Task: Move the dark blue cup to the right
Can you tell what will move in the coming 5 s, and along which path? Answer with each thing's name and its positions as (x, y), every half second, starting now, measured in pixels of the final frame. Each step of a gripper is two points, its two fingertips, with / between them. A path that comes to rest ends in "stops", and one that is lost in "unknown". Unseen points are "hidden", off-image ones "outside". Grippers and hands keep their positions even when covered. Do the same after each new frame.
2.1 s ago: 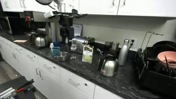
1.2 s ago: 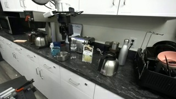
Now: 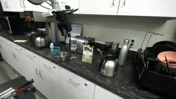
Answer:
gripper: (70, 37)/(64, 36) (67, 35)/(61, 34) (63, 33)/(57, 33) (63, 33)/(58, 33) (60, 32)/(55, 32) (58, 33)/(52, 33) (59, 34)/(53, 33) (59, 34)/(53, 33) (58, 36)/(53, 35) (59, 39)/(53, 38) (59, 40)/(54, 38)

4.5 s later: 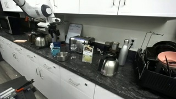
dark blue cup: (57, 47) (57, 47) (57, 47) (57, 47) (57, 47) (57, 47) (57, 47) (58, 46) (58, 46) (60, 44) (63, 43)
gripper: (59, 39)/(53, 38) (59, 40)/(54, 39) (59, 40)/(54, 38) (60, 42)/(55, 41) (62, 44)/(57, 42) (62, 45)/(58, 44) (62, 46)/(60, 45) (61, 45)/(60, 45) (60, 45)/(60, 44) (61, 43)/(61, 43) (65, 41)/(65, 41)

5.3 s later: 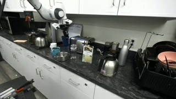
dark blue cup: (65, 41) (65, 41) (63, 41) (62, 41) (62, 42) (66, 45) (70, 50) (72, 54) (71, 55) (71, 56) (70, 57)
gripper: (67, 40)/(67, 40) (66, 39)/(66, 39) (65, 40)/(65, 40) (63, 39)/(63, 39) (63, 40)/(63, 40) (67, 42)/(67, 42) (70, 50)/(71, 50) (71, 53)/(71, 53) (70, 53)/(71, 53) (69, 54)/(69, 54) (69, 55)/(69, 54)

